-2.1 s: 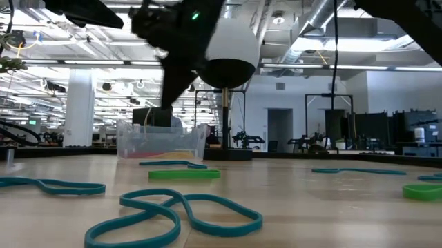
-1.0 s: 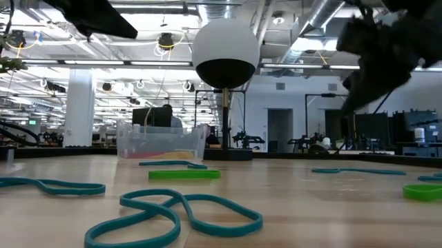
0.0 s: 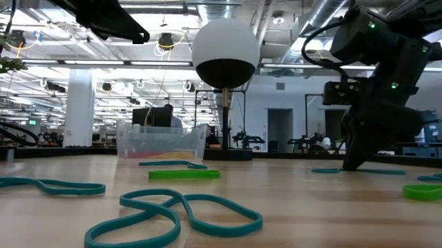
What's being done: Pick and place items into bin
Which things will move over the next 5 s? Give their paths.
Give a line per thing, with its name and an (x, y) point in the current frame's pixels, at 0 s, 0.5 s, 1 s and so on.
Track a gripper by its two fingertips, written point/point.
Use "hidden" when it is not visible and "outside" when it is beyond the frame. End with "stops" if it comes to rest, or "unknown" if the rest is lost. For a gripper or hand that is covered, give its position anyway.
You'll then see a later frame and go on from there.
teal rubber band: (358, 171) (304, 134) (281, 118) (265, 107) (252, 97) (248, 90) (244, 82) (233, 79) (197, 89) (161, 100) (144, 119)
robot's left gripper: (149, 38)/(149, 37) (151, 34)/(151, 33) (190, 49)/(191, 48) (223, 57)/(224, 55) (230, 67)/(233, 62) (239, 70)/(243, 65) (238, 73)/(242, 68) (239, 73)/(240, 72) (212, 86)/(212, 86) (161, 79)/(161, 79) (145, 97)/(146, 98)
robot's right gripper: (347, 175)/(346, 174) (298, 143)/(298, 143) (254, 79)/(254, 79) (256, 91)/(256, 91) (252, 81)/(252, 81) (251, 78)/(251, 78) (246, 62)/(246, 63) (246, 62)/(246, 63) (248, 76)/(250, 80) (251, 84)/(253, 88) (250, 82)/(252, 86)

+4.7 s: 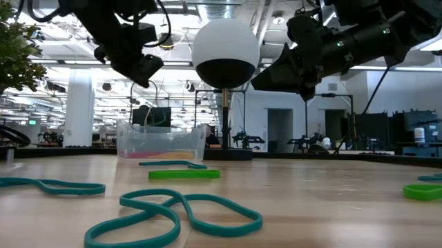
teal rubber band: (147, 105) (142, 127) (142, 132) (142, 144) (142, 144) (142, 144) (142, 144) (142, 144) (141, 144) (139, 145) (137, 145)
robot's left gripper: (147, 86)/(147, 86) (143, 105)/(144, 106) (139, 107)/(141, 108) (146, 107)/(149, 109) (178, 94)/(177, 93) (180, 120)/(178, 120) (181, 149)/(180, 151) (179, 169)/(178, 171) (190, 166)/(189, 167) (191, 159)/(191, 159) (198, 100)/(198, 100)

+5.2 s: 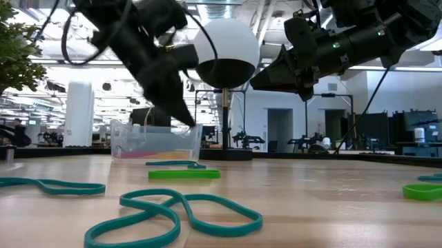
teal rubber band: (176, 165) (176, 165) (177, 165) (180, 165) (183, 166) (183, 166) (182, 150) (180, 134) (151, 93) (147, 123) (146, 133)
robot's left gripper: (195, 127)/(195, 127) (195, 149)/(196, 150) (196, 165)/(198, 167) (205, 164)/(206, 165) (202, 167)/(200, 168) (204, 169)/(202, 170) (207, 176)/(207, 176) (200, 100)/(200, 100) (157, 64)/(157, 64) (151, 100)/(151, 100) (149, 109)/(149, 109)

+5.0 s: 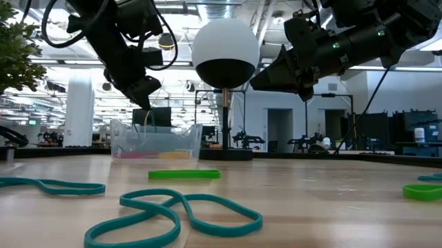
teal rubber band: (146, 133) (144, 148) stops
robot's left gripper: (149, 109)/(149, 109) (149, 111)/(151, 113) (181, 97)/(181, 96) (176, 64)/(170, 59) (175, 83)/(171, 81) stops
robot's right gripper: (250, 84)/(251, 88) (250, 84)/(251, 88) (250, 84)/(251, 88) (250, 84)/(251, 87) (272, 91)/(272, 95) outside outside outside outside outside/(441, 157) outside

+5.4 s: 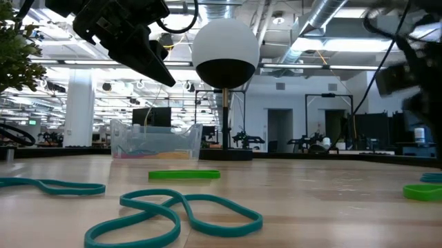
teal rubber band: (434, 178) (416, 169) (398, 161) (335, 128) (242, 79) (212, 64) (212, 62) (191, 80) (163, 102) (145, 123) (136, 143)
robot's left gripper: (174, 83)/(171, 81) (174, 83)/(171, 81) (174, 83)/(171, 81) (197, 53)/(195, 50) (207, 44)/(205, 40) (212, 46)/(211, 43) (213, 45)/(213, 43) (203, 64)/(203, 64) (159, 80)/(159, 80) (151, 96)/(151, 96) (128, 109)/(133, 112)
robot's right gripper: outside outside (420, 174)/(418, 173) (280, 81)/(281, 81) (235, 55)/(235, 55) (212, 37)/(212, 37) (208, 37)/(208, 37) (214, 53)/(217, 58) (253, 89)/(254, 94) (258, 89)/(259, 94) (258, 88)/(259, 94)

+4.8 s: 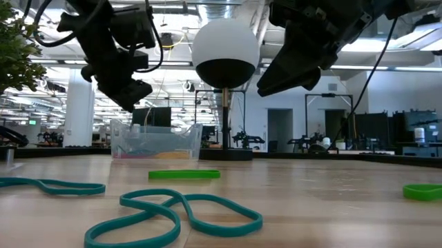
teal rubber band: (135, 136) (137, 148) stops
teal rubber band: (48, 185) (48, 185) (48, 185) (49, 185) (49, 185) (50, 185) (96, 181) (149, 176) (198, 172) stops
robot's left gripper: (128, 110)/(131, 111) (141, 105)/(147, 108) (167, 106)/(170, 106) (191, 82)/(190, 81) (184, 91)/(186, 91) (168, 104)/(171, 105) (168, 105)/(171, 105) (168, 105)/(171, 106) (192, 84)/(192, 81) (182, 93)/(182, 90) (183, 92)/(182, 90)
robot's right gripper: (258, 88)/(259, 94) (258, 88)/(259, 94) (258, 89)/(259, 94) (238, 67)/(236, 75) (90, 95)/(100, 101) (41, 186)/(62, 178) (52, 194)/(55, 193) (127, 123)/(127, 123) (206, 59)/(206, 59) (230, 118)/(229, 117) (209, 136)/(208, 134)

